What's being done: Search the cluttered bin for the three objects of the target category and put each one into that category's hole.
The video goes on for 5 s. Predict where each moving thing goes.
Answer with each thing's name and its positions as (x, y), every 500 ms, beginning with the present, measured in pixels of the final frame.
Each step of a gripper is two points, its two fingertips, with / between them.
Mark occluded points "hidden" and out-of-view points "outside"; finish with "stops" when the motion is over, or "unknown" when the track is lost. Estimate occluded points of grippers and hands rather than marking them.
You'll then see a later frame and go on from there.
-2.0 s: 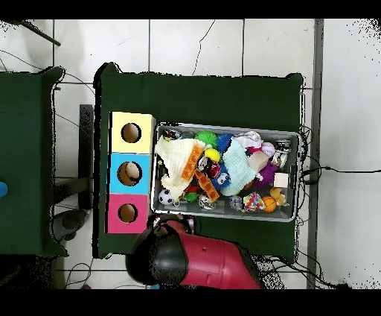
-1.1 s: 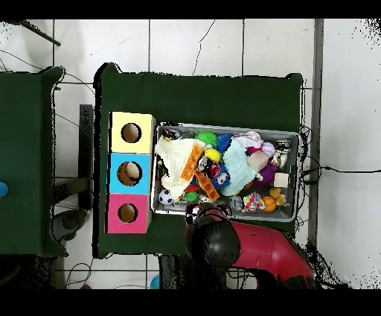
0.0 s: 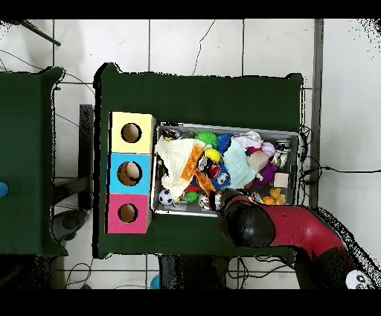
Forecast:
gripper: (216, 190)/(229, 188) (222, 180)/(234, 178) (228, 173)/(241, 170) (236, 169)/(248, 165) (243, 166)/(256, 163) (246, 167)/(258, 163) (240, 172)/(252, 168) (238, 176)/(248, 172) (246, 179)/(257, 176) (253, 184)/(264, 181) (243, 190)/(254, 185)

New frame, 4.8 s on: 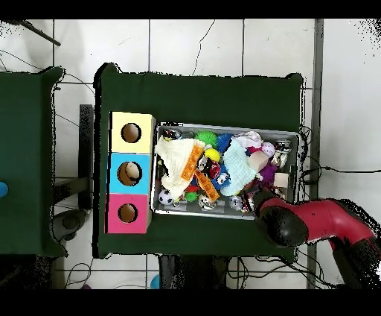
gripper: (248, 189)/(259, 184) (239, 192)/(249, 186) (239, 198)/(249, 193) (249, 205)/(260, 201) (245, 210)/(255, 205) (235, 207)/(244, 201) (238, 212)/(248, 206) (241, 213)/(251, 208) (241, 210)/(251, 206) stops

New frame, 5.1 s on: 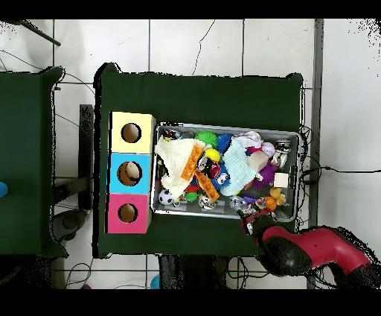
blue plastic cup: (1, 190) (1, 190) (1, 191) (0, 196) (0, 198) (0, 196) (1, 196) (1, 196) (1, 195) (4, 193) (5, 193)
gripper: (242, 209)/(252, 204) (246, 205)/(256, 199) (256, 198)/(266, 192) (259, 193)/(269, 187) (255, 195)/(264, 189) (258, 202)/(268, 196) (259, 209)/(269, 202) (248, 211)/(256, 204) (243, 211)/(252, 203) (241, 208)/(250, 202) (241, 205)/(249, 199)

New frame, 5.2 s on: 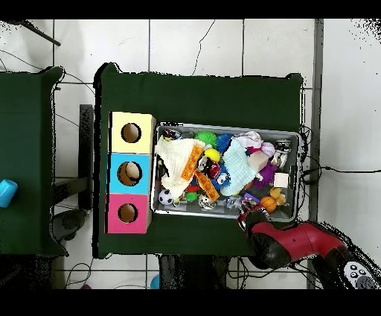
colourful polka-dot cloth: (252, 212) (254, 213) (255, 215) (238, 208) (202, 202) (174, 207) (165, 210) (159, 207) (150, 197) (146, 185) (143, 172)
blue plastic cup: (6, 193) (9, 190) (13, 180) (12, 176) (12, 178) (13, 181) (14, 183) stops
gripper: (244, 204)/(247, 201) (248, 205)/(248, 205) (257, 213)/(257, 213) (242, 204)/(242, 204) (196, 199)/(196, 199) (170, 206)/(170, 206) (163, 211)/(163, 211) (157, 207)/(157, 207) (148, 197)/(148, 197) (146, 185)/(146, 185) (143, 172)/(143, 172)

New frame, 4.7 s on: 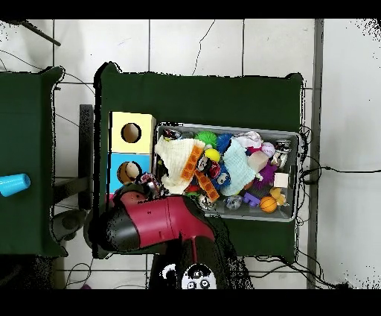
colourful polka-dot cloth: (146, 179) (142, 168) (134, 154) (131, 137) (136, 129) (141, 132) (140, 134) (135, 135) (133, 137) (133, 139) (133, 140)
gripper: (145, 180)/(145, 180) (141, 167)/(141, 167) (133, 154)/(133, 154) (128, 135)/(128, 135) (133, 129)/(133, 129) (141, 131)/(141, 131) (140, 133)/(140, 133) (135, 136)/(135, 136) (132, 137)/(132, 137) (133, 140)/(133, 140) (134, 142)/(134, 142)

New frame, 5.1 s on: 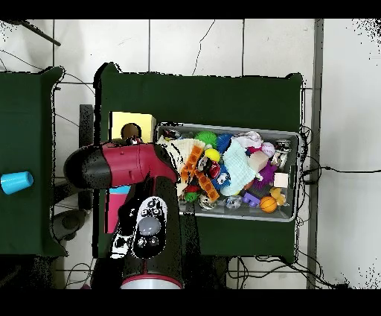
colourful polka-dot cloth: (133, 141) (128, 137) (121, 130) (124, 129) (128, 128) (129, 128) (129, 128) (129, 130) (130, 131) hidden hidden
gripper: (133, 142)/(133, 142) (126, 136)/(126, 136) (117, 127)/(117, 127) (119, 128)/(119, 128) (125, 126)/(125, 126) (126, 126)/(126, 126) (126, 124)/(126, 124) (126, 122)/(126, 122) (128, 121)/(128, 121) (132, 120)/(132, 120) (127, 122)/(139, 118)

